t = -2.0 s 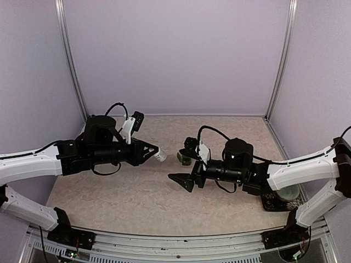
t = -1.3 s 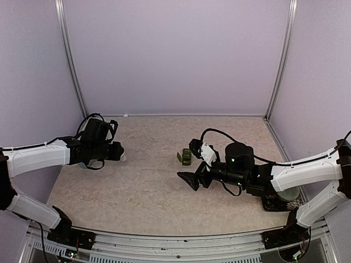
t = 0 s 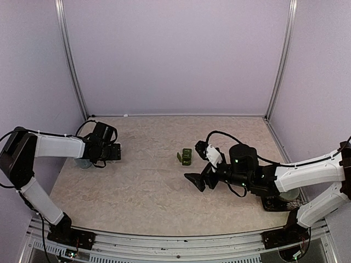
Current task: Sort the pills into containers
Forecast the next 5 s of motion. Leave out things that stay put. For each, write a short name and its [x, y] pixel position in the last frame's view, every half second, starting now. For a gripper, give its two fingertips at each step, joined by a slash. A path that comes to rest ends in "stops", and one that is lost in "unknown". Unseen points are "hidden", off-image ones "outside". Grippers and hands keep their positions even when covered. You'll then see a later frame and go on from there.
green pill organizer: [185, 157] [185, 157] [185, 157] [185, 157] [185, 157] [185, 157] [177, 162] [176, 163] [177, 163] stops
robot's left gripper: [104, 153]/[118, 152] [123, 142]/[144, 142] [142, 152]/[161, 154] [149, 154]/[169, 156] [147, 161]/[167, 163] [140, 158]/[160, 160] [139, 158]/[158, 159] [139, 150]/[158, 151] [149, 151]/[167, 154] [152, 157]/[169, 160] [152, 154]/[169, 158]
robot's right gripper: [186, 175]/[201, 155] [195, 153]/[212, 144] [197, 160]/[215, 154] [193, 143]/[204, 143] [185, 146]/[192, 148] [183, 150]/[189, 151] [182, 159]/[187, 160] stops

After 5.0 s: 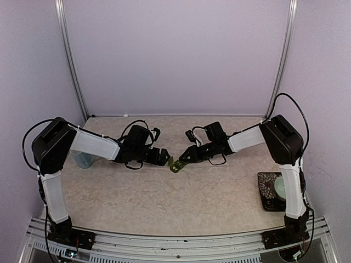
green pill organizer: [178, 165] [179, 165] [180, 165] [180, 165] [180, 165] [177, 165] [174, 167] [173, 167] [173, 167] stops
robot's left gripper: [152, 154]/[169, 158] [158, 159]/[174, 164] [158, 163]/[175, 170] [160, 161]/[177, 167] [162, 165]/[178, 171] [152, 153]/[170, 158] [151, 161]/[168, 167] [147, 156]/[162, 161] [147, 162]/[162, 165] [150, 165]/[164, 164] [150, 168]/[164, 165]
robot's right gripper: [181, 160]/[184, 160] [181, 160]/[184, 159] [181, 159]/[184, 159] [181, 159]/[184, 159] [181, 159]/[184, 159] [179, 161]/[185, 161] [179, 169]/[186, 169] [182, 171]/[191, 162] [179, 172]/[183, 159] [179, 177]/[181, 166] [178, 175]/[179, 168]

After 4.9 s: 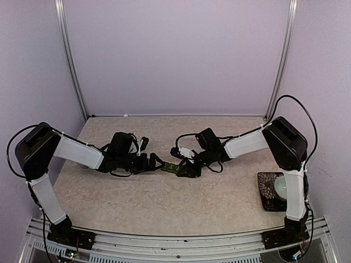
green pill organizer: [171, 168] [168, 169] [167, 165] [167, 165] [167, 165] [166, 164] [166, 161] [167, 159] [169, 157] stops
robot's left gripper: [150, 168]/[164, 165] [153, 166]/[164, 160] [159, 164]/[164, 158] [162, 165]/[165, 160] [163, 166]/[164, 163] [163, 165]/[164, 163] [163, 162]/[164, 159] [164, 159]/[165, 156] [165, 158]/[166, 155] stops
robot's right gripper: [178, 175]/[179, 168] [175, 176]/[176, 168] [173, 174]/[174, 165] [172, 173]/[173, 165] [171, 174]/[172, 165] [170, 175]/[174, 157] [171, 181]/[177, 161] [170, 179]/[179, 155] [173, 172]/[181, 149] [173, 169]/[178, 151] [174, 169]/[178, 152]

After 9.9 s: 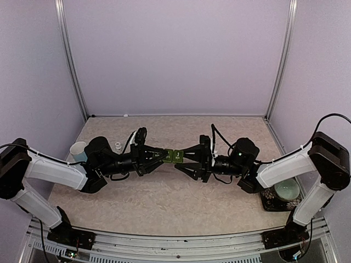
green pill organizer: [172, 156] [172, 156] [172, 157] [172, 159] [171, 160] [172, 163] [173, 166] [178, 165] [183, 165] [181, 168] [180, 170]
robot's left gripper: [168, 157]/[167, 153] [168, 157]/[167, 153] [168, 157]/[167, 153] [168, 160]/[167, 156] [167, 161]/[167, 158] [167, 167]/[168, 164] [168, 167]/[168, 164] [169, 173]/[170, 170] [179, 167]/[181, 164] [177, 171]/[181, 167] [170, 170]/[181, 162]
robot's right gripper: [175, 165]/[177, 153] [175, 164]/[176, 155] [175, 169]/[177, 150] [176, 167]/[182, 143] [177, 164]/[186, 142] [177, 152]/[191, 133] [176, 152]/[190, 135] [179, 137]/[195, 122] [197, 140]/[215, 129] [201, 145]/[219, 135] [201, 145]/[219, 135]

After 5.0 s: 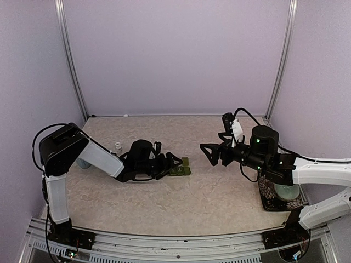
small white pill bottle: [118, 147] hidden [118, 147] [118, 147] [118, 147] [118, 147] hidden [180, 154] [190, 174] [193, 181] [194, 180]
robot's left gripper: [170, 170]/[181, 162] [147, 157]/[164, 149] [116, 143]/[132, 136] [113, 142]/[128, 137] [113, 145]/[125, 142] [116, 145]/[121, 144] [123, 143]/[128, 142] [173, 146]/[177, 148] [192, 172]/[192, 179] stops
robot's right gripper: [201, 145]/[219, 135] [201, 147]/[219, 137] [199, 151]/[216, 140] [198, 152]/[215, 141] [196, 156]/[212, 144] [196, 156]/[212, 144] [196, 162]/[210, 148] [197, 184]/[196, 162] [202, 185]/[196, 167] [199, 186]/[191, 178] [196, 186]/[191, 181]

